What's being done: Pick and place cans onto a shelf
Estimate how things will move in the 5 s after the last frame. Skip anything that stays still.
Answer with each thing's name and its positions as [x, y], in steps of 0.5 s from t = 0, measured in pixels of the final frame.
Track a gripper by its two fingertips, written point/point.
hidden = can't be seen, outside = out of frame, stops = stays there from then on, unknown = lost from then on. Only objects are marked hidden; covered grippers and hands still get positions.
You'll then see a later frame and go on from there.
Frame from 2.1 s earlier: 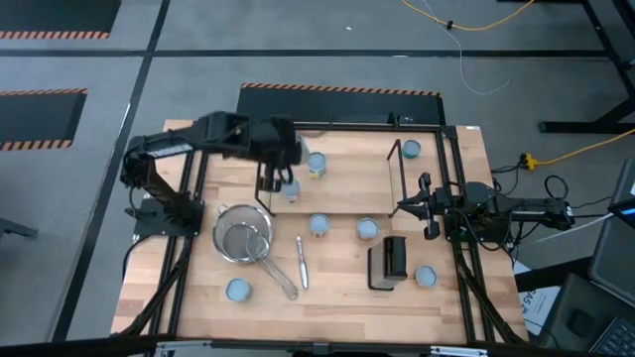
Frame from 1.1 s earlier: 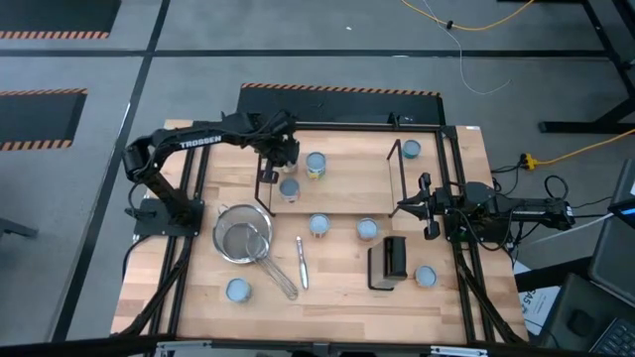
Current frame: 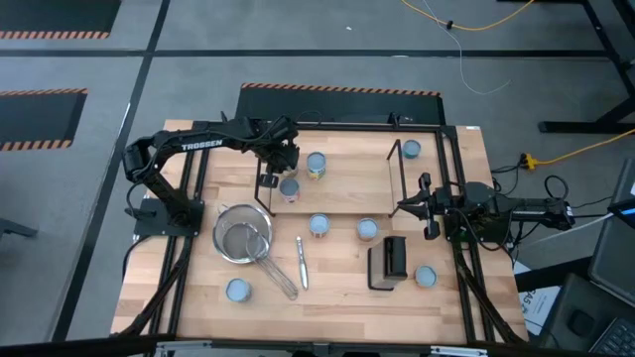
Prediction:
robot's left gripper: [287, 166]/[286, 170] [289, 165]/[288, 169] [296, 162]/[295, 166] [301, 168]/[300, 173] [306, 205]/[305, 210] [320, 234]/[319, 239] [323, 229]/[322, 234] [325, 218]/[324, 223] stops
robot's right gripper: [398, 206]/[397, 203] [398, 206]/[397, 203] [398, 206]/[397, 203] [398, 206]/[397, 203] [398, 206]/[397, 203] [401, 203]/[401, 198] [417, 177]/[418, 169] [444, 141]/[451, 136] [424, 142]/[430, 139] [424, 122]/[431, 121] [420, 118]/[427, 119]

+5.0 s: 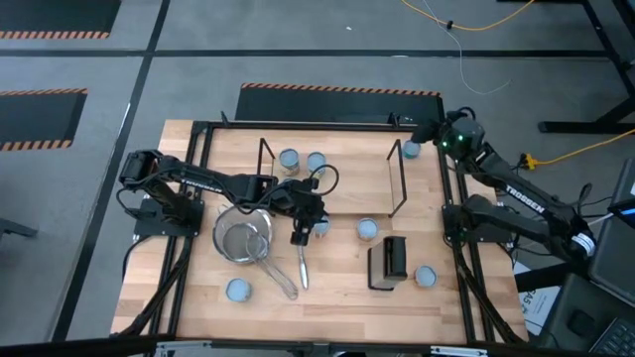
robot's left gripper: [329, 216]/[328, 221] [329, 212]/[328, 217] [329, 212]/[328, 217] [329, 212]/[328, 217] [329, 212]/[328, 217] [329, 212]/[328, 217] [329, 212]/[328, 217] [329, 212]/[328, 217] [329, 212]/[328, 217] [318, 193]/[317, 198] [292, 197]/[291, 202]
robot's right gripper: [420, 118]/[427, 119] [407, 115]/[413, 115] [403, 124]/[410, 125] [399, 137]/[405, 138] [398, 140]/[404, 141] [399, 138]/[406, 138] [406, 145]/[412, 145] [402, 146]/[409, 147] [399, 149]/[405, 149] stops

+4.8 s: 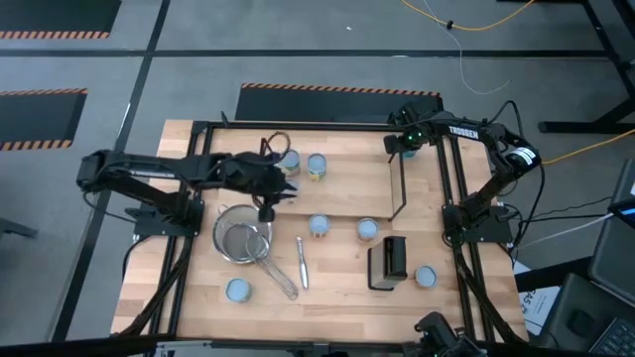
can with teal label: [409, 148] [410, 141] [396, 120] [372, 127] [346, 155] [342, 191] [344, 201] stops
robot's right gripper: [402, 150]/[402, 150] [405, 142]/[406, 142] [401, 112]/[402, 112] [368, 120]/[368, 119] [346, 166]/[346, 166] [348, 201]/[348, 201] [349, 209]/[349, 209] [352, 208]/[352, 207] stops

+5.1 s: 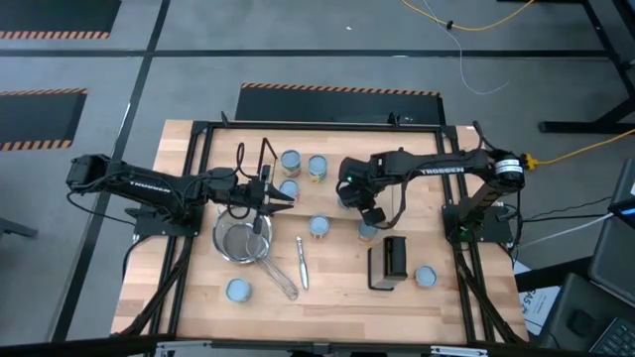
robot's left gripper: [295, 201]/[294, 206] [294, 214]/[293, 219] [288, 245]/[288, 251] [273, 293]/[274, 297] [262, 312]/[263, 316] [247, 295]/[250, 301] [244, 291]/[249, 299] [244, 292]/[249, 300] [243, 291]/[247, 296] [244, 294]/[244, 295] [253, 309]/[253, 310]
robot's right gripper: [352, 208]/[350, 203] [356, 209]/[353, 203] [361, 205]/[358, 200] [361, 205]/[358, 200] [361, 206]/[359, 200] [361, 206]/[359, 200] [361, 205]/[359, 200] [361, 205]/[359, 200] [361, 205]/[359, 200] [367, 200]/[365, 194] [366, 199]/[363, 193]

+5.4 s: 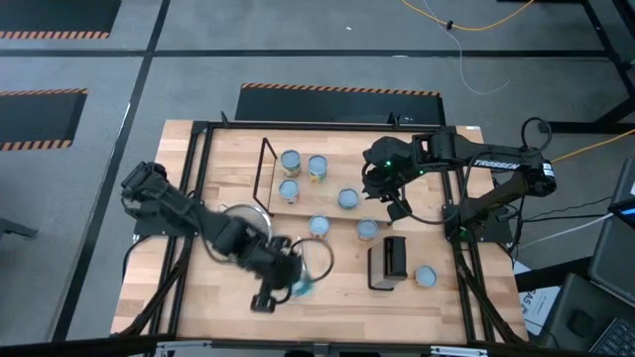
can with green and white label: [299, 282] [324, 217] [345, 168] [353, 160] [349, 170] stops
robot's left gripper: [288, 285]/[288, 286] [321, 221]/[321, 221] [329, 166]/[329, 166] [343, 163]/[343, 163] [338, 171]/[338, 171] stops
robot's right gripper: [367, 199]/[364, 194] [386, 197]/[383, 191] [401, 180]/[399, 173] [401, 175]/[399, 168] [382, 176]/[381, 169] [363, 159]/[364, 153] [361, 158]/[362, 152] [357, 162]/[359, 151] [351, 167]/[352, 157] stops

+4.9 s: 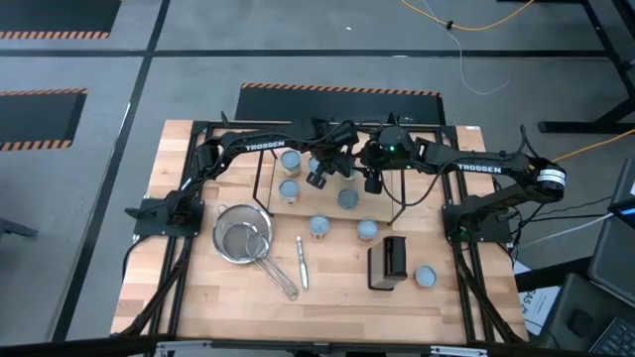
robot's left gripper: [337, 169]/[337, 170] [337, 169]/[337, 170] [338, 169]/[337, 170] [339, 168]/[338, 170] [343, 171]/[342, 173] [332, 169]/[332, 169] [295, 177]/[295, 177] [284, 201]/[284, 202] [285, 210]/[285, 211] stops
robot's right gripper: [350, 168]/[351, 157] [351, 168]/[352, 158] [352, 169]/[353, 159] [354, 171]/[354, 161] [354, 171]/[355, 161] [358, 170]/[359, 159] [361, 193]/[359, 182] [359, 206]/[357, 195] [360, 213]/[359, 203] [363, 218]/[362, 209] [365, 224]/[364, 215]

